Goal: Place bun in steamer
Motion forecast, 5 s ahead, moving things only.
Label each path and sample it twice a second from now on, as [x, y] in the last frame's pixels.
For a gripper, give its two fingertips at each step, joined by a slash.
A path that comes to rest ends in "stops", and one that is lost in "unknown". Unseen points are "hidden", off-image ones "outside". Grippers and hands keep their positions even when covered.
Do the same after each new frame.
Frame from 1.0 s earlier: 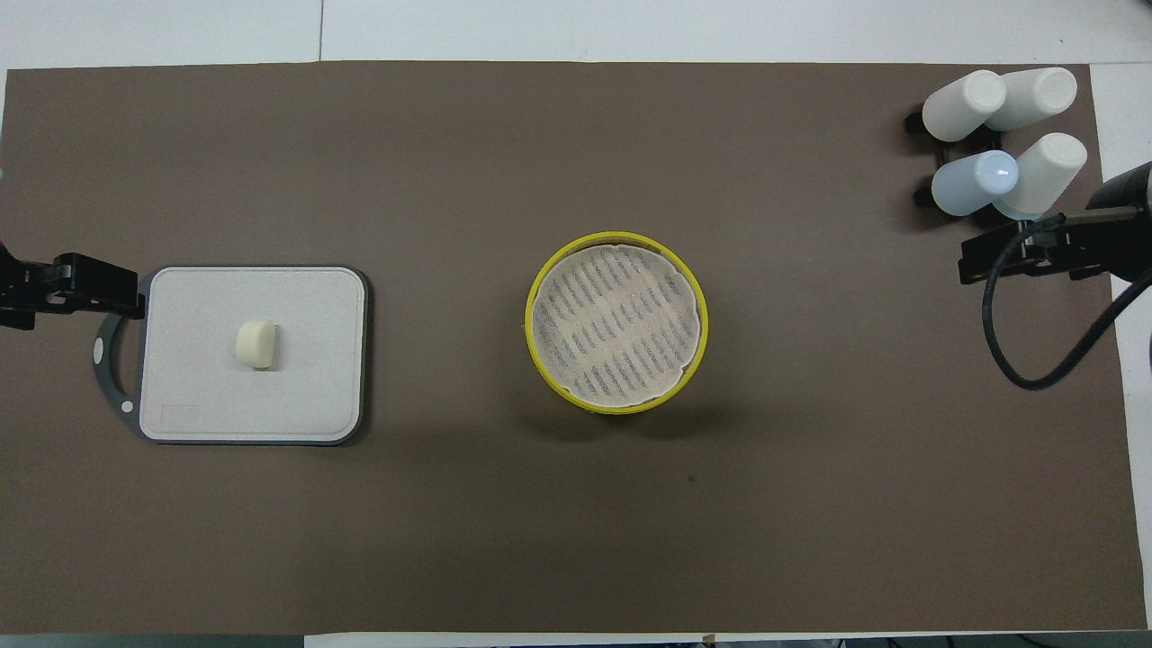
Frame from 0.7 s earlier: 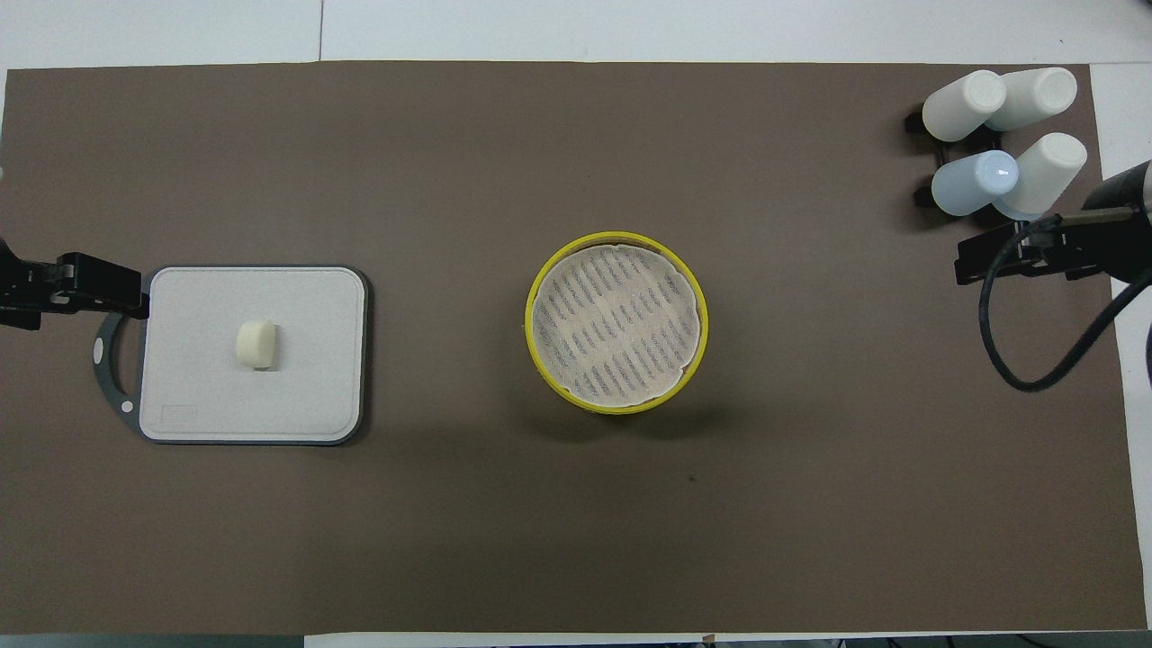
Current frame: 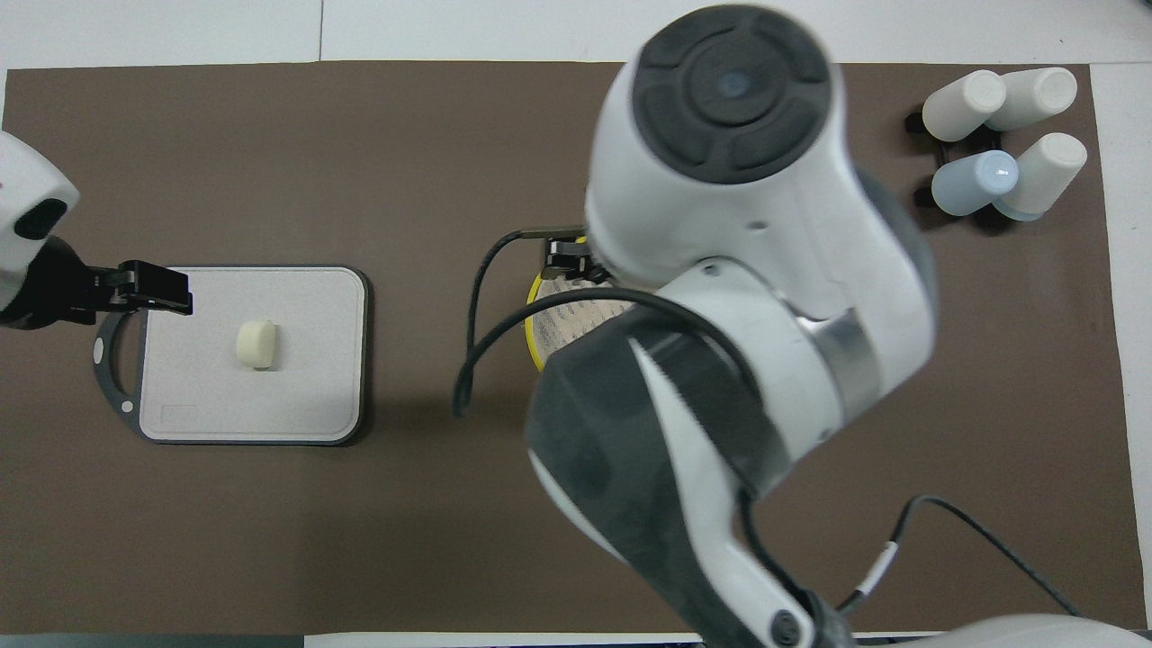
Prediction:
small white bun: [257, 344] [257, 344] [257, 344] [257, 342] [328, 333] [478, 318] hidden hidden [607, 324] [607, 324] hidden
yellow-rimmed steamer lid: [617, 322] [617, 322] [617, 322] [622, 321] [764, 300] [1058, 256] [1124, 263] [1108, 271] [1037, 261] [883, 259] [702, 285]
robot's left gripper: [180, 302]/[89, 313] [278, 341]/[212, 347] [291, 340]/[231, 345] [274, 341]/[253, 342] [246, 319]/[240, 320] [413, 273]/[407, 276] [603, 322]/[594, 326] [610, 310]/[586, 323] [600, 286]/[541, 318] [480, 264]/[411, 299] [164, 284]/[69, 307]
robot's right gripper: [670, 275]/[575, 274] [589, 326]/[511, 329] [567, 354]/[495, 359] [547, 354]/[519, 357] [591, 319]/[583, 321] [987, 255]/[977, 257] [1062, 294]/[1053, 296] [1049, 303]/[1040, 306] [940, 287]/[931, 290] [815, 280]/[806, 283] [583, 301]/[576, 303]

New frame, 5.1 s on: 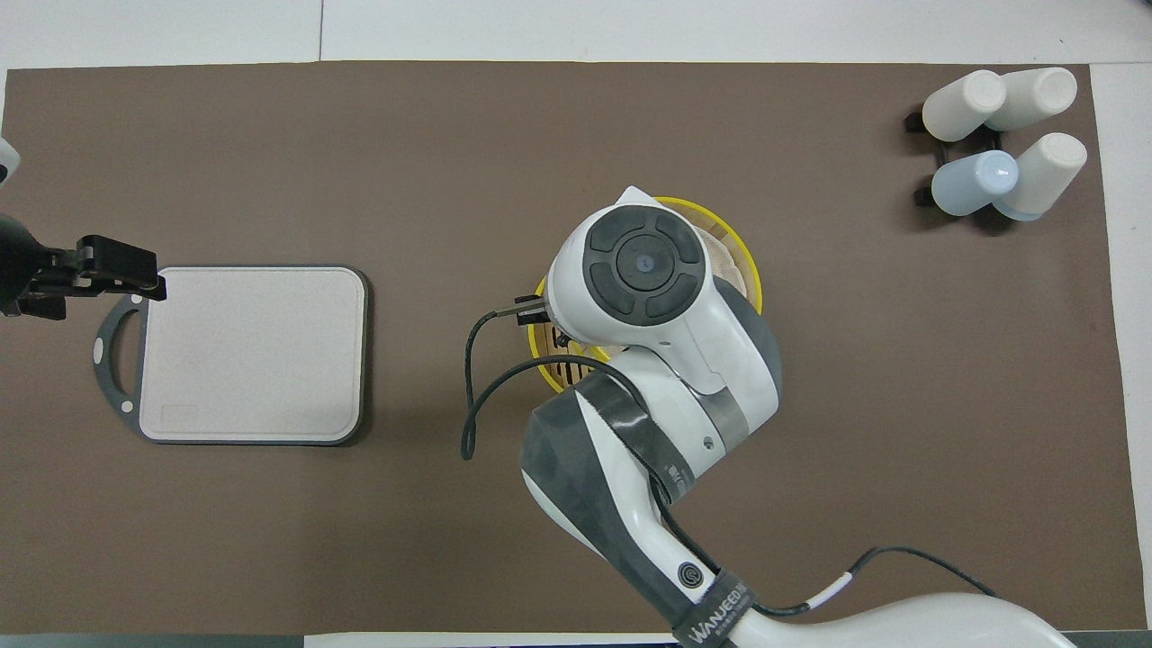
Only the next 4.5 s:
yellow-rimmed steamer lid: [668, 292] [637, 312] [622, 318] stops
robot's right gripper: [573, 307]/[565, 308] [544, 330]/[537, 330] [537, 331]/[530, 332] [532, 337]/[525, 338] [533, 335]/[518, 337] [592, 305]/[523, 309] [926, 275]/[825, 276] [1018, 287]/[914, 292] [1038, 270]/[937, 276] [1045, 269]/[943, 274]

